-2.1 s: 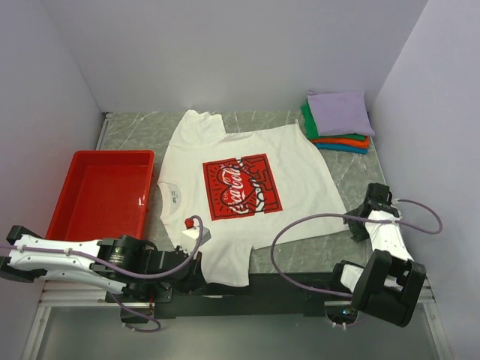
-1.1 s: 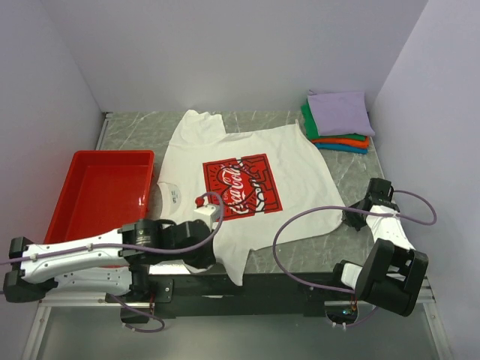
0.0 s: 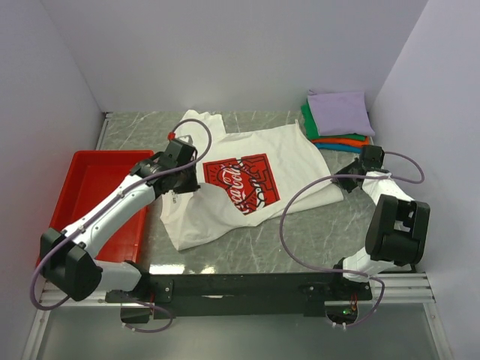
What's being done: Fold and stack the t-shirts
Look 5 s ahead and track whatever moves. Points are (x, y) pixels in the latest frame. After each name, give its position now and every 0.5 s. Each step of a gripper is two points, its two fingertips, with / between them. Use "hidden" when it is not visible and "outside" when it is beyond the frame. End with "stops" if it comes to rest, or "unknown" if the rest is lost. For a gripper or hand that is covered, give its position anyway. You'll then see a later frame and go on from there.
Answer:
robot's left gripper: (196, 188)/(196, 188) (188, 166)/(188, 166) (181, 163)/(181, 163) (181, 162)/(181, 162) (179, 160)/(179, 160) (168, 163)/(185, 156) (165, 207)/(178, 195) (173, 235)/(184, 222) (171, 235)/(183, 222) (175, 226)/(178, 223) (171, 221)/(171, 221)
robot's right gripper: (333, 181)/(333, 181) (333, 178)/(333, 178) (330, 171)/(330, 171) (326, 171)/(326, 171) (323, 168)/(326, 171) (321, 166)/(329, 175) (317, 191)/(324, 199) (324, 198)/(330, 206) (329, 191)/(334, 199) (331, 190)/(331, 191) (335, 196)/(335, 196)

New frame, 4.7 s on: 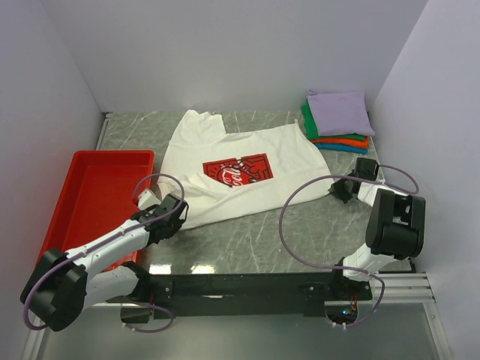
white Coca-Cola t-shirt: (240, 173) (241, 178) (244, 189) (245, 193) stops
robot's left gripper: (175, 224)/(175, 224) (168, 225)/(168, 225) (163, 233)/(163, 233) (158, 241)/(171, 225) (165, 204)/(179, 192) (171, 194)/(182, 186) (177, 192)/(184, 187) (178, 197)/(184, 192) stops
robot's right gripper: (331, 191)/(331, 191) (337, 204)/(337, 204) (343, 224)/(343, 224) (331, 211)/(339, 226) (254, 175)/(265, 177) (208, 181)/(216, 180) (202, 187)/(210, 186) (199, 192)/(206, 190) (200, 192)/(207, 190) (199, 194)/(204, 193) (202, 195)/(202, 195)

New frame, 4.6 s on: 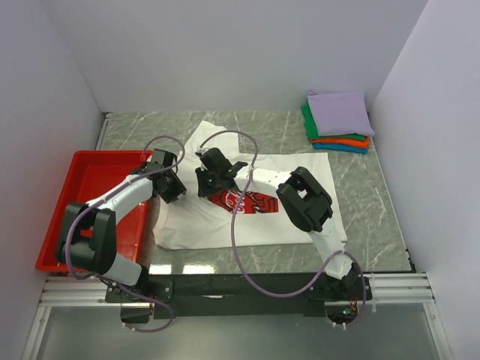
robot's left gripper: (178, 198)/(184, 193) (178, 197)/(183, 194) (178, 196)/(183, 193) (176, 196)/(181, 192) (175, 195)/(181, 192) (175, 195)/(181, 192) (178, 192)/(183, 188) (179, 191)/(184, 187) (182, 188)/(187, 184) (194, 192)/(198, 189) (196, 196)/(201, 193)
robot's right gripper: (199, 195)/(202, 194) (204, 195)/(204, 195) (202, 193)/(206, 192) (194, 197)/(199, 195) (197, 198)/(198, 198) (204, 190)/(204, 190) (210, 186)/(210, 186) (215, 189)/(221, 188) (225, 186)/(233, 186) (226, 191)/(233, 193) (219, 201)/(227, 206)

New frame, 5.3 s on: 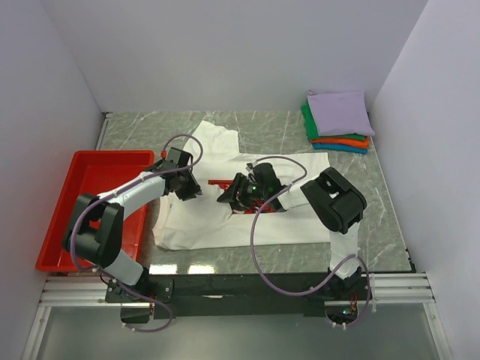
robot's left gripper: (196, 196)/(201, 193) (196, 195)/(201, 193) (196, 196)/(200, 193) (195, 160)/(202, 156) (198, 122)/(211, 119) (191, 128)/(204, 126) (197, 128)/(204, 127) (201, 129)/(201, 129) (199, 107)/(199, 107) (201, 110)/(201, 110) (202, 111)/(202, 111)
robot's right gripper: (218, 199)/(225, 205) (219, 190)/(224, 196) (225, 187)/(230, 192) (266, 172)/(272, 177) (285, 158)/(291, 163) (289, 158)/(296, 162) (293, 159)/(299, 163) (307, 150)/(313, 155) (323, 151)/(328, 156) (330, 147)/(334, 151) (329, 152)/(331, 155)

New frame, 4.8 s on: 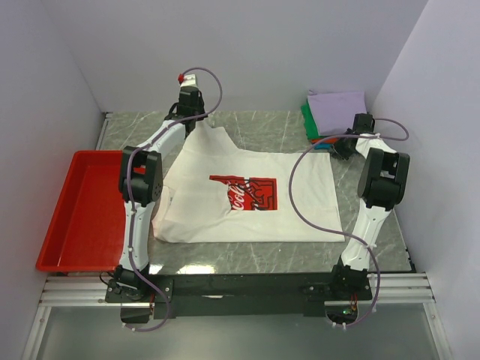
white Coca-Cola t-shirt: (245, 191) (245, 191) (245, 191) (245, 192) (246, 196) (248, 206) (248, 209) stops
robot's left gripper: (201, 111)/(201, 111) (203, 112)/(203, 112) (202, 110)/(202, 110) (196, 109)/(196, 109) (189, 133)/(189, 133) (183, 166)/(183, 166) (180, 172)/(180, 172) (178, 179)/(178, 179) (177, 183)/(177, 183) (180, 205)/(180, 205) (185, 213)/(185, 213)
robot's right gripper: (329, 152)/(332, 155) (328, 153)/(329, 153) (331, 155)/(331, 155) (336, 155)/(336, 155) (340, 163)/(340, 163) (342, 183)/(342, 183) (343, 191)/(343, 191) (345, 189)/(345, 189) (344, 197)/(344, 197) (340, 195)/(347, 203) (292, 189)/(300, 194)

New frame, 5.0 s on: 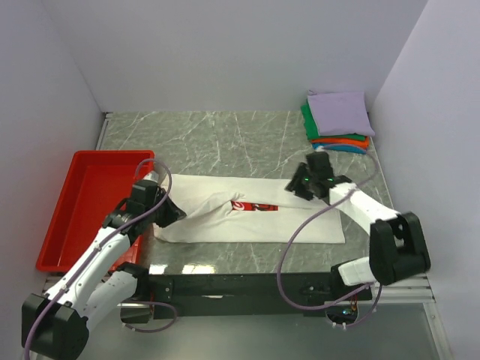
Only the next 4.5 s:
robot's left gripper: (185, 214)/(185, 214) (181, 225)/(181, 225) (178, 227)/(178, 227) (180, 225)/(180, 225) (181, 225)/(188, 218) (180, 224)/(185, 219) (182, 230)/(182, 230) stops
robot's right gripper: (286, 188)/(295, 193) (237, 180)/(245, 182) (234, 190)/(241, 191) (240, 204)/(246, 205) (240, 212)/(245, 212) (227, 196)/(232, 196) (194, 199)/(203, 195) (195, 204)/(203, 199) (196, 202)/(200, 200) (199, 203)/(199, 203)

